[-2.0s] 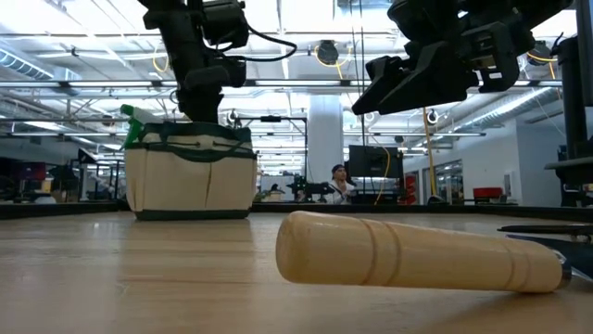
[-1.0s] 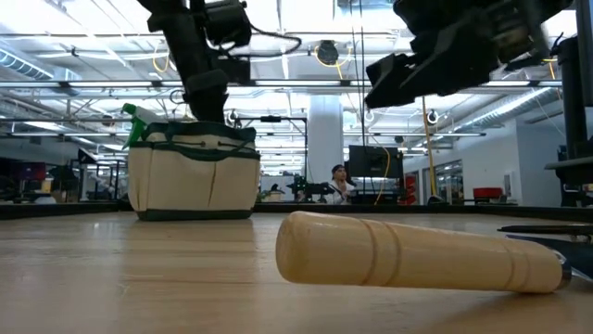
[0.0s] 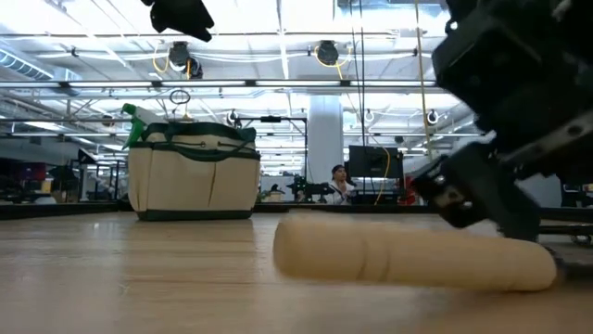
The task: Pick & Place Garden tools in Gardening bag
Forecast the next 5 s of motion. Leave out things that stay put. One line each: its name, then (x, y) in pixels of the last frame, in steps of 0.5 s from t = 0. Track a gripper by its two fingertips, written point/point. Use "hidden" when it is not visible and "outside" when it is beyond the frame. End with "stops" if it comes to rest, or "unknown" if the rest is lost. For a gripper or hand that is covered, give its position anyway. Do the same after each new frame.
trowel with wooden handle: (447, 254) (445, 258) (444, 263) (473, 267) (542, 268) (530, 267) (528, 265) (521, 265) stops
robot's left gripper: (212, 40)/(214, 27) (212, 35)/(211, 21) (212, 35)/(211, 22) (212, 35)/(211, 22) (212, 35)/(211, 21) (212, 35)/(211, 21) (213, 42)/(211, 26) (258, 89)/(238, 78) (344, 135)/(322, 135) (404, 140)/(379, 145) (425, 179)/(405, 203)
robot's right gripper: outside/(516, 242) (589, 195)/(491, 233) outside/(540, 274) (543, 174)/(455, 202) outside/(465, 181) (544, 264)/(446, 224) (505, 260)/(431, 224) (472, 234)/(428, 217) (489, 210)/(451, 202) outside/(569, 217) outside/(573, 209)

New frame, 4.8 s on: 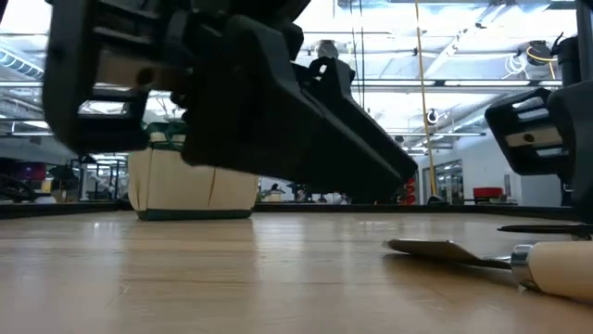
trowel with wooden handle: (521, 265) (521, 265) (521, 265) (530, 231) (459, 167) (362, 96) (261, 62) (227, 94) (196, 110) (191, 118) (204, 135)
robot's left gripper: (415, 163)/(394, 179) (440, 211)/(426, 247) (444, 237)/(432, 260) (438, 231)/(437, 233) (383, 206)/(382, 206) (261, 58)/(261, 58) (226, 30)/(226, 30) (218, 73)/(218, 73) (172, 100)/(172, 100) (177, 98)/(177, 98) (201, 124)/(202, 124)
robot's right gripper: outside/(586, 209) outside/(556, 209) (562, 211)/(521, 209) (541, 204)/(504, 201) (436, 36)/(417, 43) outside (401, 5)/(392, 10) (400, 20)/(391, 23) (400, 22)/(391, 25) (401, 22)/(392, 25) (408, 52)/(398, 53)

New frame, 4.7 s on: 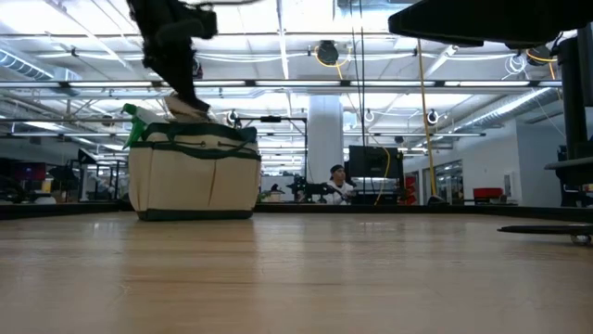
beige and green gardening bag: (195, 172) (204, 172) (203, 171) (197, 171) (198, 171) (209, 172) (227, 172) (237, 172) stops
trowel with wooden handle: (200, 121) (204, 135) hidden (196, 135) (196, 132) (207, 130) (224, 130) hidden hidden hidden hidden
green and white spray bottle: (147, 151) (156, 151) (155, 151) (150, 152) (151, 152) (163, 152) (181, 151) (187, 151) stops
robot's left gripper: (194, 104)/(194, 104) (201, 129)/(201, 129) (198, 130)/(199, 131) (183, 122)/(183, 124) (189, 116)/(189, 116) (197, 111)/(197, 111) (215, 106)/(215, 106) (223, 135)/(223, 134) (221, 137)/(223, 132) (221, 113)/(223, 106) (239, 103)/(241, 98)
robot's right gripper: (401, 26)/(392, 28) (409, 57)/(399, 58) (409, 57)/(399, 58) (376, 83)/(371, 79) (343, 97)/(340, 94) (340, 98)/(337, 95) (335, 91)/(331, 86) (303, 91)/(301, 89) (300, 94)/(299, 91) (300, 102)/(299, 99) (340, 98)/(333, 100)

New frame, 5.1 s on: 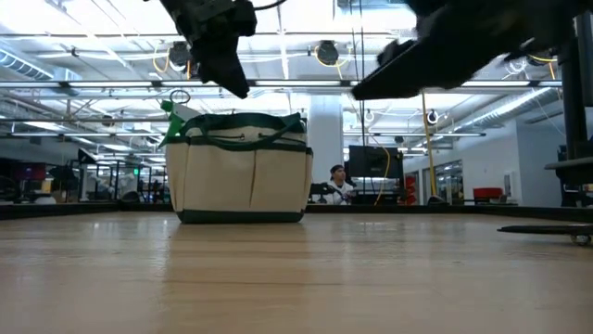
dark pruning shears: (567, 232) (567, 232) (568, 232) (567, 231) (528, 212) (409, 123) (295, 13) (262, 62) (262, 85) (258, 108) hidden
robot's left gripper: (246, 99)/(247, 94) (224, 58)/(226, 55) (191, 77)/(194, 75) (194, 81)/(198, 79) stops
robot's right gripper: (366, 89)/(354, 95) (568, 88)/(530, 123) outside outside outside (380, 85)/(377, 85) (293, 8)/(293, 8) (261, 71)/(263, 71) (260, 97)/(262, 97) (269, 130)/(270, 127) (270, 124)/(274, 119)

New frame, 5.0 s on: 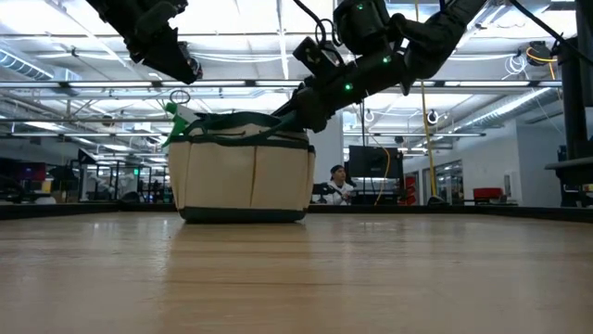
robot's left gripper: (193, 82)/(196, 81) (193, 83)/(196, 81) (193, 83)/(196, 81) (193, 82)/(196, 81) (234, 93)/(238, 89) (266, 132)/(270, 127) (262, 135)/(264, 130) (261, 140)/(262, 138) (260, 110)/(260, 110) (239, 116)/(236, 111) (221, 126)/(215, 121)
robot's right gripper: (270, 124)/(274, 119) (273, 127)/(273, 127) (276, 86)/(276, 86) (284, 99)/(285, 93) (288, 106)/(288, 104) (300, 125)/(296, 122) (300, 127)/(297, 122) (300, 127)/(297, 122) (300, 125)/(296, 121) (298, 115)/(292, 110) (292, 108)/(288, 104)

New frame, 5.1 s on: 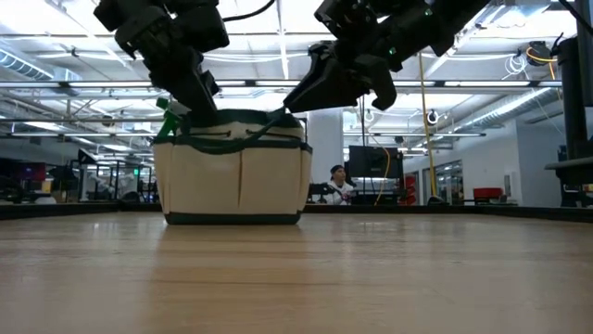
beige and green gardening bag: (233, 167) (218, 162) (204, 156) stops
green and white spray bottle: (177, 148) (158, 140) (140, 133) (134, 132) stops
robot's left gripper: (219, 121)/(213, 116) (207, 96)/(207, 96) (200, 96)/(200, 96) (191, 100)/(189, 99) (201, 98)/(199, 97) (214, 87)/(204, 80) (175, 14)/(170, 10) (135, 13)/(135, 13) (115, 24)/(114, 23) (129, 30)/(129, 29) (136, 45)/(135, 45)
robot's right gripper: (292, 108)/(288, 104) (289, 106)/(288, 104) (281, 88)/(280, 87) (277, 72)/(274, 72) (282, 91)/(281, 90) (283, 93)/(282, 93) (335, 2)/(334, 4) outside (446, 19)/(446, 19) (476, 8)/(476, 8) (489, 14)/(489, 14)

